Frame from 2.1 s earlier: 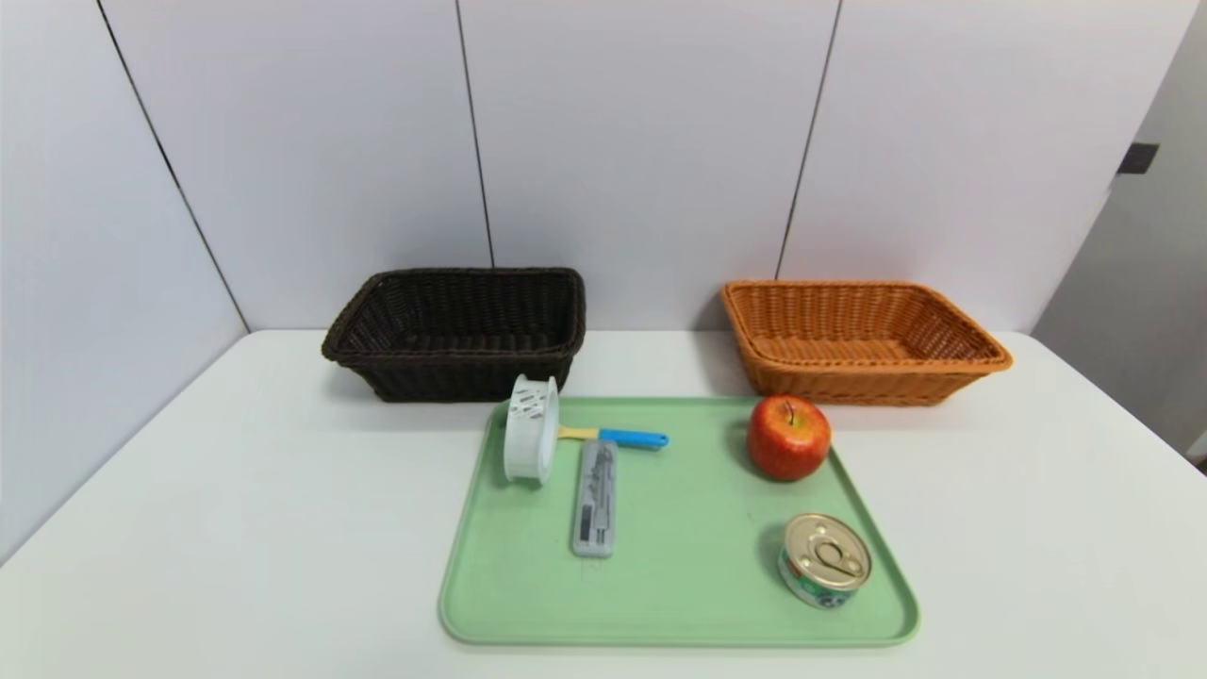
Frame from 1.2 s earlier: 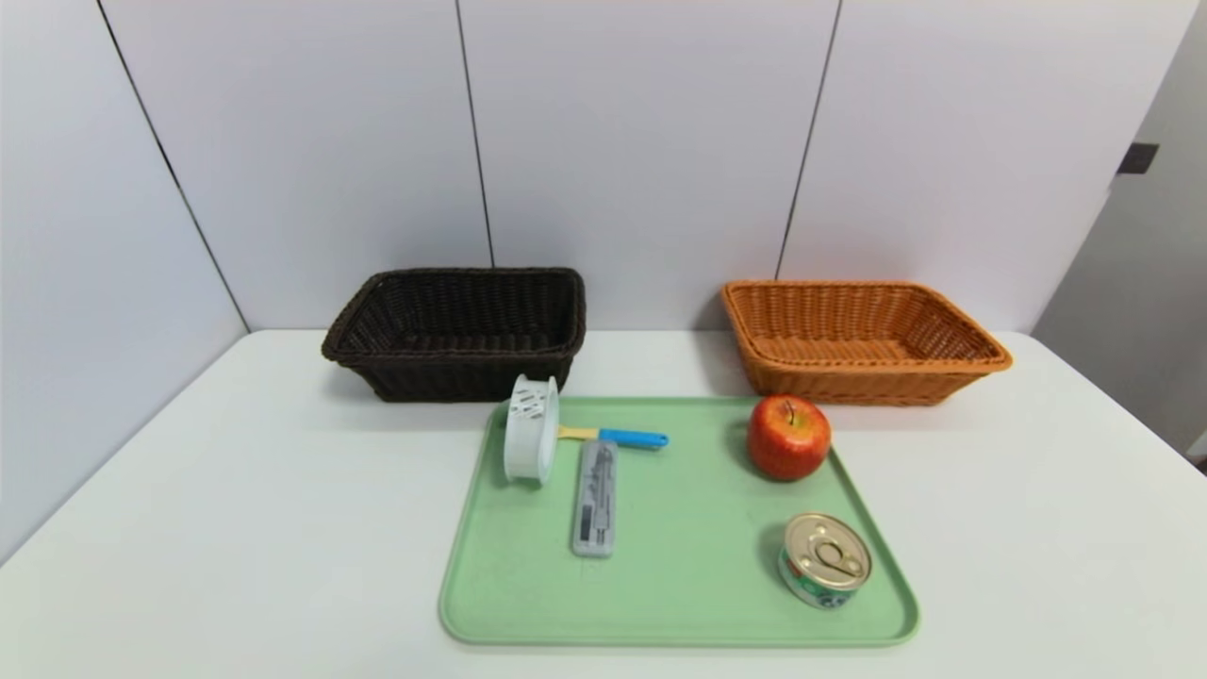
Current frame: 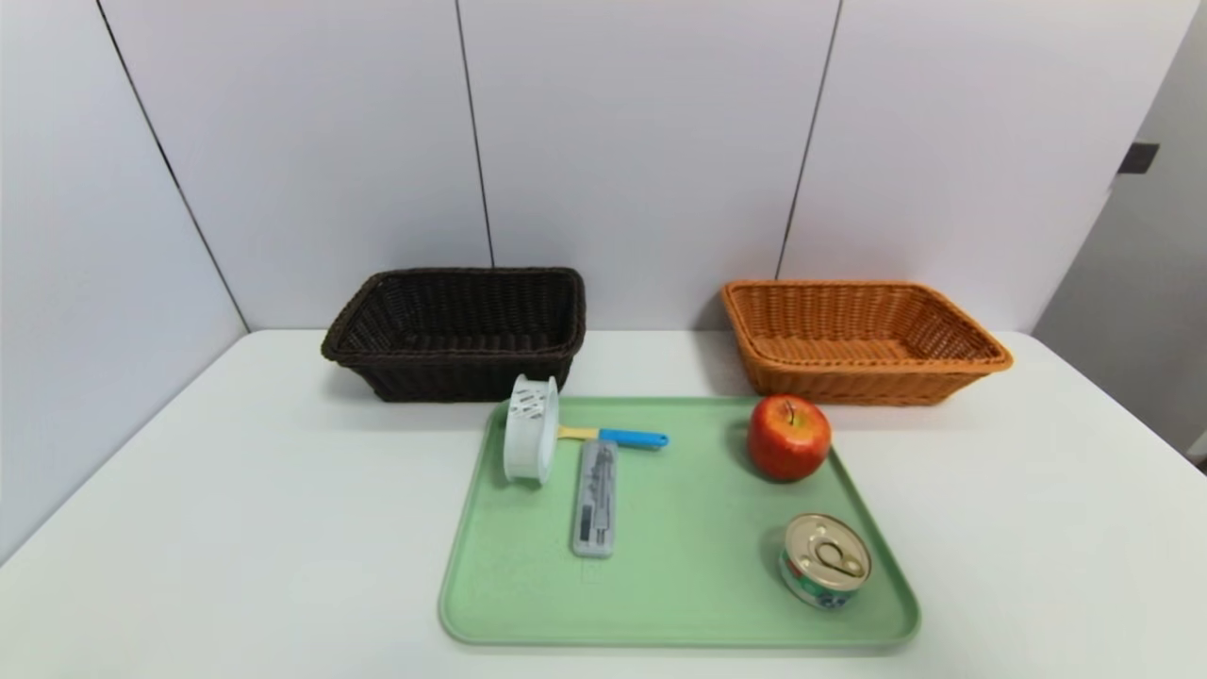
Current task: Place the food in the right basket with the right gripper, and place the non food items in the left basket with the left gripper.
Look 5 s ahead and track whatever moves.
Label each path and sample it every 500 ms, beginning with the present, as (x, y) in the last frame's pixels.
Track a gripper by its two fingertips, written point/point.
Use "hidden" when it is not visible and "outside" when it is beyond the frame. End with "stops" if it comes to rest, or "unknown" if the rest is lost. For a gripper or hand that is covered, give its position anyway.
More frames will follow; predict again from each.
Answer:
robot's left gripper: outside outside outside/(84, 146) (143, 148)/(259, 146) (224, 258)/(327, 271) (254, 275)/(351, 291) (261, 279)/(358, 294) (261, 279)/(357, 295) (257, 279)/(354, 295) (262, 275)/(359, 294) (258, 268)/(357, 290)
robot's right gripper: outside (870, 272)/(955, 237) (843, 293)/(937, 259) (862, 315)/(956, 280) (865, 336)/(958, 299) (855, 403)/(942, 358) (836, 506)/(908, 442) (829, 530)/(894, 462) (804, 544)/(867, 480) (815, 602)/(874, 532) (794, 597)/(853, 530)

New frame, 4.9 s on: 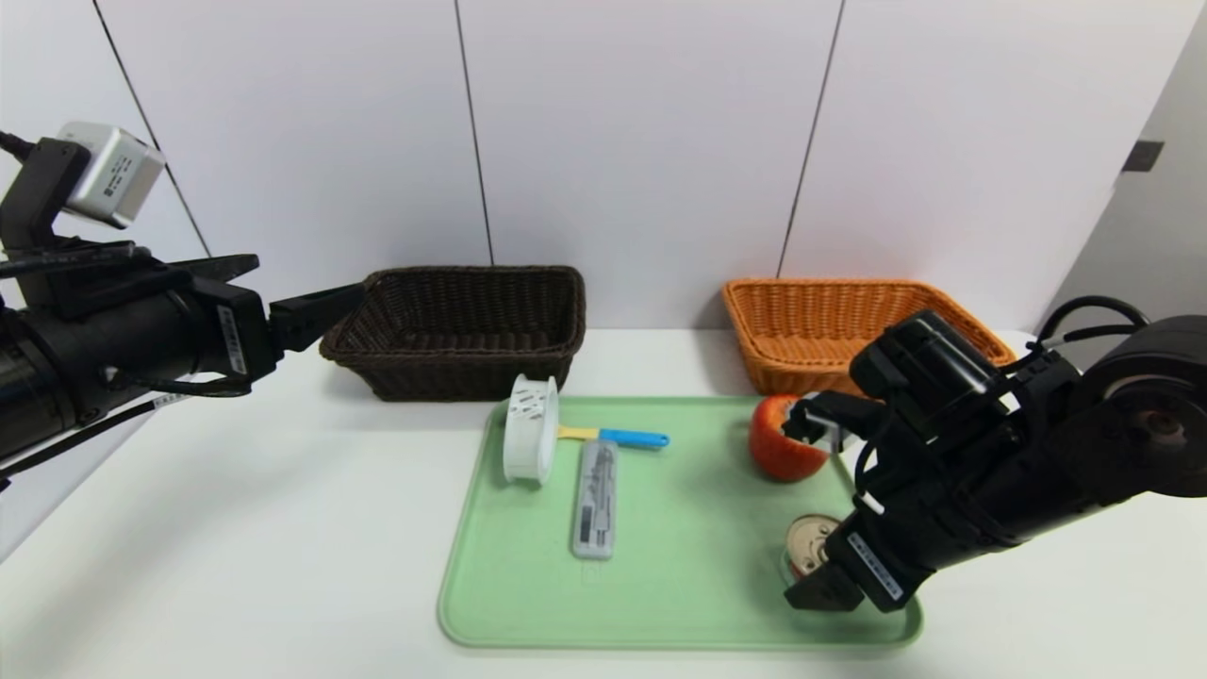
small tin can: (826, 560) (824, 557) (823, 553) (825, 489) (845, 334) (863, 244) (868, 273) (898, 300) (905, 321) (905, 330) (899, 335)
robot's right gripper: (800, 599)/(859, 531) (799, 592)/(844, 540) (804, 582)/(841, 541) (804, 525)/(843, 485) (821, 355)/(867, 329) (842, 215)/(890, 204) (838, 274)/(881, 266) (878, 303)/(922, 298) (883, 328)/(925, 323) (882, 337)/(925, 331) (879, 339)/(921, 333)

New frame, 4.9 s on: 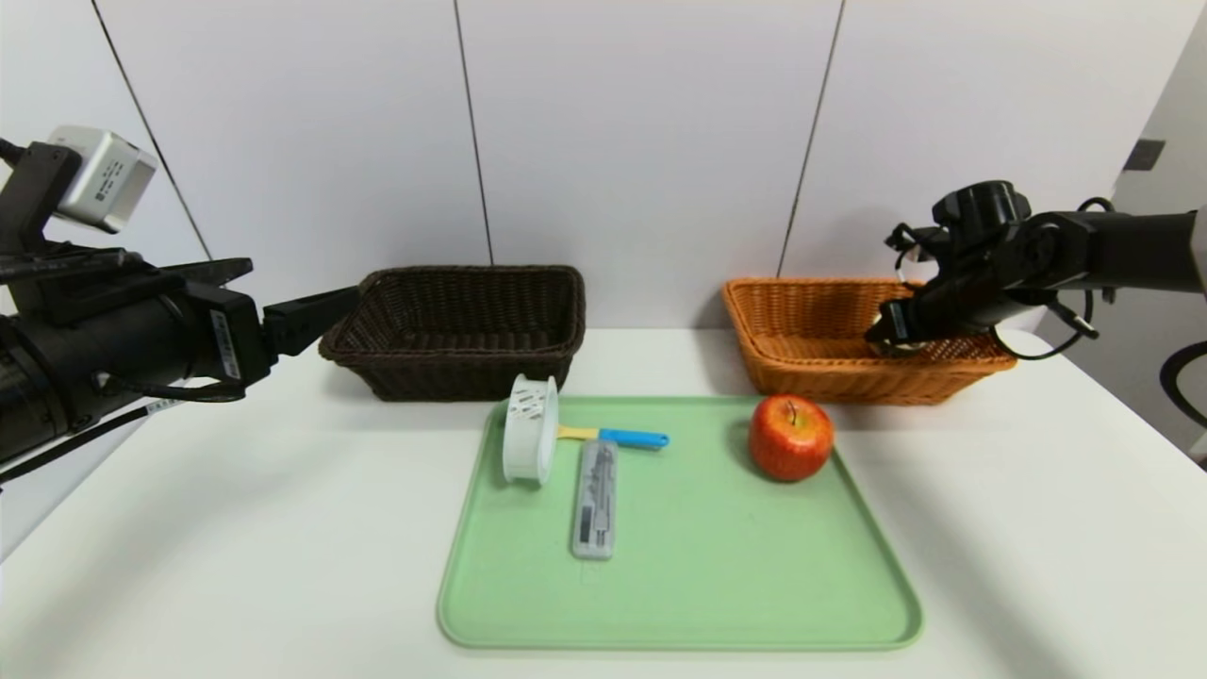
robot's left gripper: (254, 273)/(353, 295) (253, 272)/(353, 294) (253, 272)/(353, 294) (250, 274)/(350, 296) (249, 282)/(349, 305) (249, 289)/(349, 315) stops
robot's right gripper: (879, 339)/(922, 333) (870, 339)/(926, 330) (870, 316)/(937, 306) (854, 250)/(930, 234) (813, 290)/(896, 261) (829, 394)/(915, 362) (796, 441)/(881, 410) (772, 441)/(853, 414) (753, 440)/(830, 416) (753, 450)/(830, 427) (757, 456)/(833, 433)

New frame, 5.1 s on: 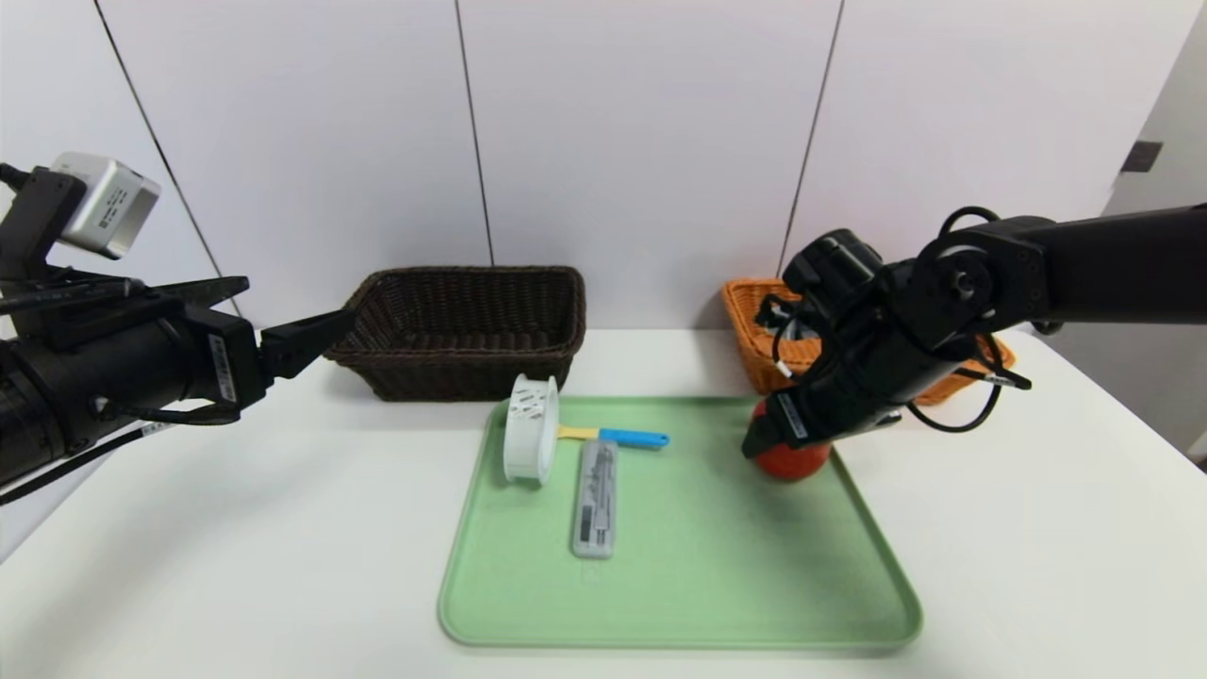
red apple: (790, 438) (790, 437) (794, 436) (800, 388) (818, 287) (853, 231) (841, 278) (829, 312) (825, 320) (821, 325) (818, 328)
robot's right gripper: (755, 454)/(831, 431) (761, 446)/(814, 430) (766, 444)/(819, 427) (771, 407)/(824, 388) (786, 294)/(843, 279) (829, 241)/(884, 228) (818, 288)/(868, 278) (809, 319)/(856, 309) (803, 325)/(849, 315) stops

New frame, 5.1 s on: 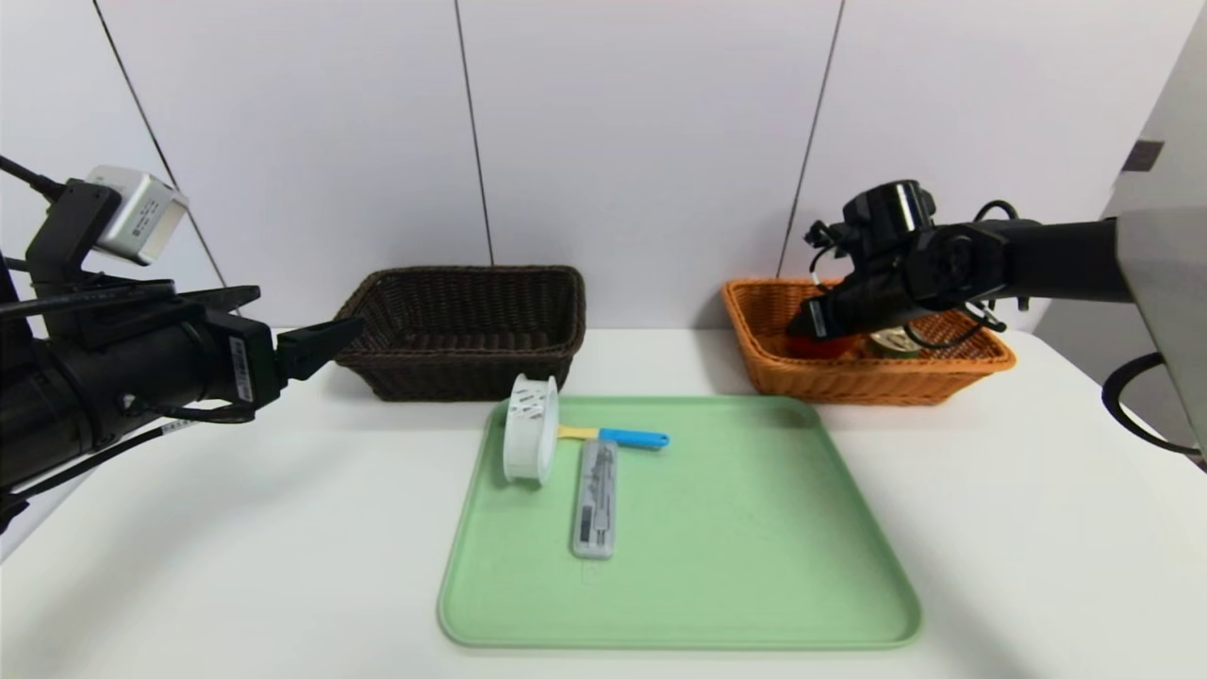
robot's left gripper: (261, 299)/(357, 322) (260, 298)/(356, 321) (254, 289)/(352, 311) (246, 285)/(346, 307) (234, 283)/(336, 306) (237, 300)/(338, 323) (302, 282)/(396, 305) (361, 282)/(453, 308) (367, 267)/(463, 304) (405, 323)/(499, 372) (459, 338)/(559, 371)
robot's right gripper: (798, 332)/(852, 320) (793, 327)/(855, 314) (803, 294)/(871, 278) (842, 253)/(920, 238) (890, 285)/(982, 267) (1019, 341)/(1143, 318) (1074, 376)/outside (1069, 393)/(1203, 368) (1061, 412)/(1192, 385) (1054, 439)/(1182, 409) (1051, 453)/(1179, 423)

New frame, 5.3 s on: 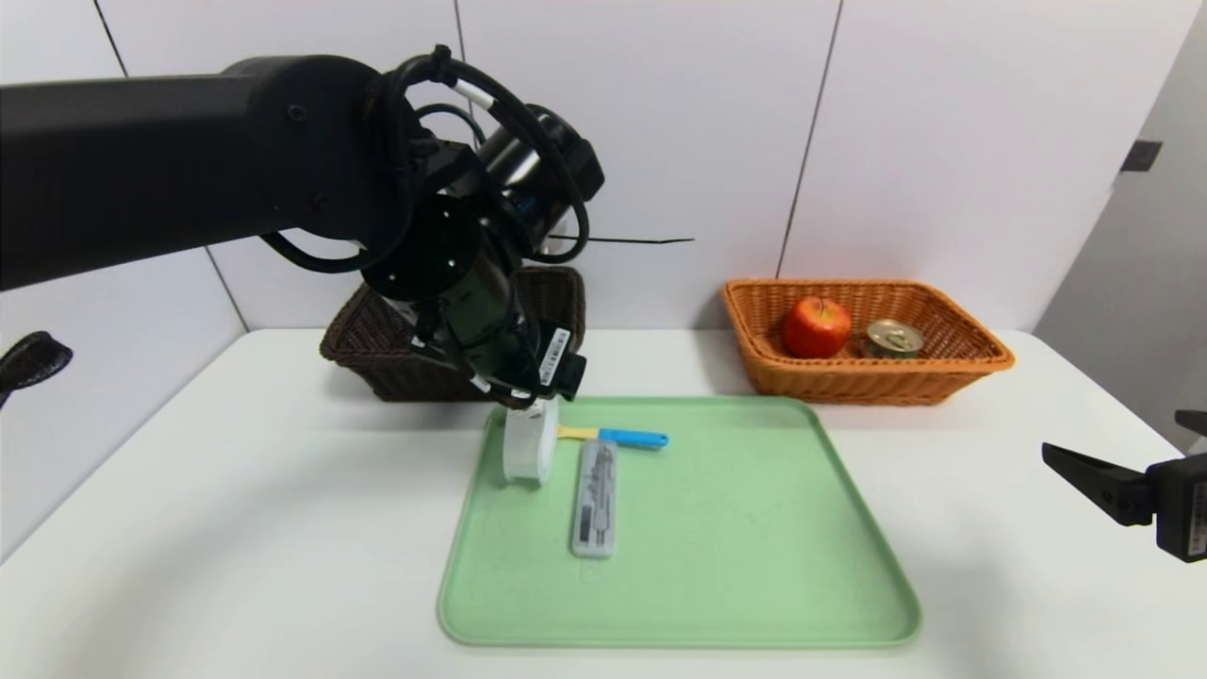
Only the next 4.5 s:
white round plastic holder: (530, 430) (530, 430) (530, 430) (530, 430) (529, 430) (525, 430) (518, 421) (499, 385) (474, 309) (450, 234)
robot's left gripper: (471, 358)/(569, 389) (477, 378)/(573, 407) (495, 387)/(586, 416) (488, 388)/(573, 413) (486, 391)/(567, 414) (515, 397)/(541, 404) (513, 394)/(539, 402) (493, 359)/(521, 368) (475, 311)/(505, 318) (433, 198)/(464, 201)
robot's right gripper: (1051, 454)/(1178, 424) (1048, 457)/(1175, 426) (1045, 461)/(1170, 431) (1041, 470)/(1164, 439) (1039, 472)/(1162, 441) (1038, 471)/(1161, 439) (1037, 470)/(1159, 438) (1028, 475)/(1148, 443) (1025, 482)/(1143, 450) (1025, 489)/(1143, 456)

